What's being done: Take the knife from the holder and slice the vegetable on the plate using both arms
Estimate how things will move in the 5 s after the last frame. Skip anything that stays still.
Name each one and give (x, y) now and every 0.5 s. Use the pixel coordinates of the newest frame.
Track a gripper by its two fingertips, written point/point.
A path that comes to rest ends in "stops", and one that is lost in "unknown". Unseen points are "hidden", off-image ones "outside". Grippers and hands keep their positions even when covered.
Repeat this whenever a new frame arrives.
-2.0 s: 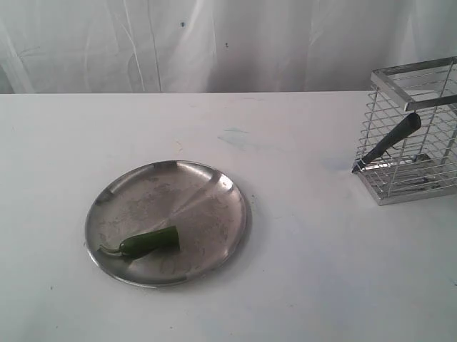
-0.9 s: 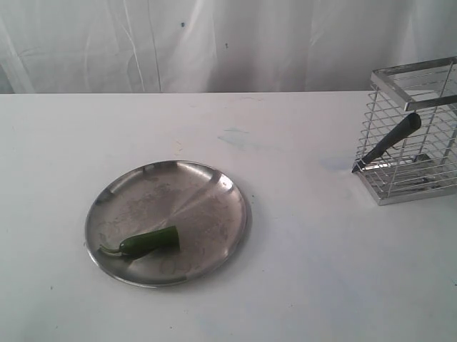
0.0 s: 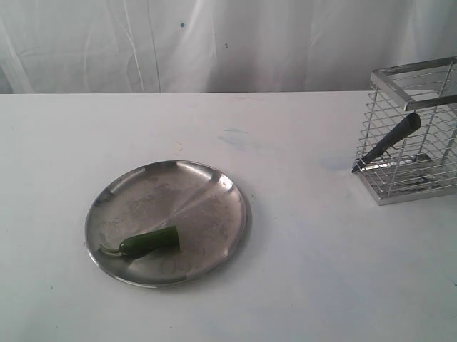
black knife: (391, 139) (391, 139) (391, 139) (391, 139) (391, 139) (392, 142) (393, 150) (393, 155) (393, 155) (385, 157) (390, 157)
wire knife holder: (413, 133) (413, 133) (413, 133) (413, 133) (413, 133) (413, 133) (413, 133) (413, 133) (413, 133) (405, 126) (395, 125)
robot's right gripper: outside outside (433, 278)/(433, 278) (392, 248)/(427, 241) (380, 136)/(436, 135) (371, 137)/(411, 136) (372, 144)/(412, 142) (428, 177)/outside (377, 151)/(408, 174) (379, 157)/(392, 168) (386, 153)/(396, 162)

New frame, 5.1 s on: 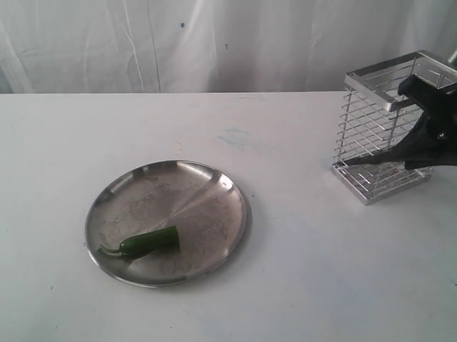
black knife: (391, 157) (398, 158) (433, 130) (444, 11) (402, 97) (358, 169) (304, 177) (251, 186) (213, 196) (199, 208) (187, 202)
robot's left gripper: outside outside outside outside outside outside outside outside (146, 234)/(147, 234) (165, 228)/(167, 228) (171, 218)/(173, 218)
robot's right gripper: (388, 158)/(399, 167) (409, 157)/(422, 167) outside outside (445, 199)/(454, 201) (381, 250)/(393, 244) (303, 305)/(308, 288) (274, 247)/(278, 239) (254, 215)/(259, 212) (227, 235)/(236, 230) (199, 237)/(209, 232)

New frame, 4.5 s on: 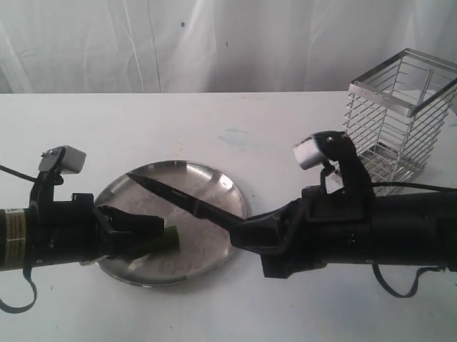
black knife: (199, 208) (187, 202) (176, 200) (169, 209) (185, 211) (198, 206) (211, 202) (211, 221) (207, 246) (195, 266) (186, 268)
robot's left gripper: (165, 228)/(167, 228) (171, 218)/(173, 218) (168, 236)/(170, 236) (181, 230)/(183, 230) (182, 223)/(184, 223) (172, 210)/(174, 210) (115, 156)/(117, 156) (63, 169)/(66, 170) (147, 180)/(149, 182) (148, 176)/(151, 177) (155, 194)/(157, 196)
robot's right gripper: (227, 235)/(236, 230) (199, 237)/(209, 232) (190, 221)/(202, 217) (180, 240)/(192, 236) (181, 266)/(192, 261) (192, 259)/(203, 255) (204, 240)/(216, 240) (220, 228)/(230, 221) (263, 271)/(275, 265) (203, 317)/(216, 312) (186, 308)/(200, 304)

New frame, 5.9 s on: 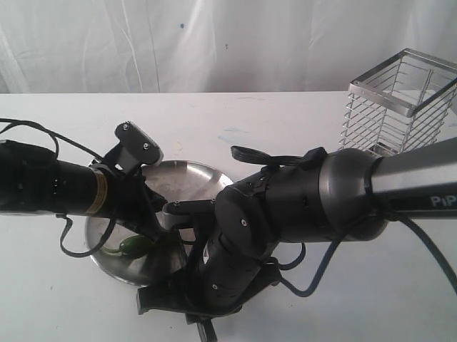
green cucumber piece: (146, 242) (147, 242) (149, 242) (147, 243) (146, 243) (146, 245) (147, 246) (147, 246) (147, 246) (147, 247) (148, 252)
robot's left gripper: (166, 204)/(167, 205) (182, 201)/(184, 202) (187, 202)/(189, 203) (193, 212)/(194, 213) (188, 221)/(190, 221) (165, 173)/(167, 173) (178, 192)/(180, 192) (181, 210)/(183, 211) (184, 208)/(186, 208) (184, 217)/(186, 218) (182, 204)/(184, 204)
robot's right gripper: (188, 320)/(202, 317) (188, 321)/(202, 318) (188, 323)/(202, 320) (187, 323)/(201, 320) (187, 325)/(201, 323) (189, 330)/(203, 328) stops

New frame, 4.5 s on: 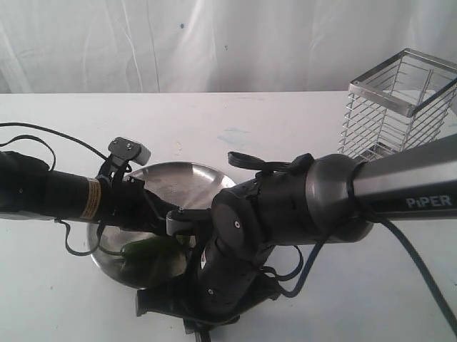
black knife: (189, 276) (191, 276) (193, 282) (197, 286) (199, 289) (194, 288) (195, 282) (195, 277) (191, 282) stops
robot's left gripper: (184, 217)/(186, 218) (182, 204)/(184, 204) (184, 204)/(186, 205) (192, 200)/(194, 201) (169, 184)/(171, 185) (166, 195)/(168, 196) (167, 195)/(169, 196) (167, 195)/(169, 196) (168, 194)/(169, 195) (166, 202)/(168, 203) (166, 201)/(168, 201)
robot's right gripper: (187, 331)/(201, 329) (188, 333)/(202, 331) outside outside outside outside (198, 338)/(213, 334) (193, 332)/(208, 328) (188, 340)/(203, 337) outside outside

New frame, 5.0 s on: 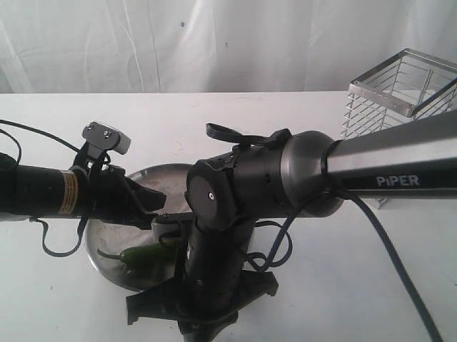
black knife: (189, 284) (189, 284) (189, 284) (189, 285) (190, 285) (195, 285) (200, 278) (206, 273) (222, 269) (241, 266) (240, 266)
green cucumber piece: (147, 254) (147, 254) (146, 255) (145, 255) (145, 256) (149, 256) (155, 251) (157, 250) (163, 251) (171, 252) (171, 251)
robot's left gripper: (166, 201)/(168, 201) (178, 204)/(179, 205) (183, 226)/(184, 226) (182, 228)/(183, 229) (181, 232)/(182, 232) (183, 231)/(184, 231) (196, 231)/(197, 231) (187, 235)/(188, 235) (187, 234)/(188, 234) (199, 226)/(201, 226) (202, 194)/(204, 194)
robot's right gripper: outside outside outside outside outside outside/(220, 341) (202, 331)/(217, 328) (208, 325)/(224, 322) (223, 319)/(241, 315) (245, 311)/(258, 308) (245, 309)/(258, 306)

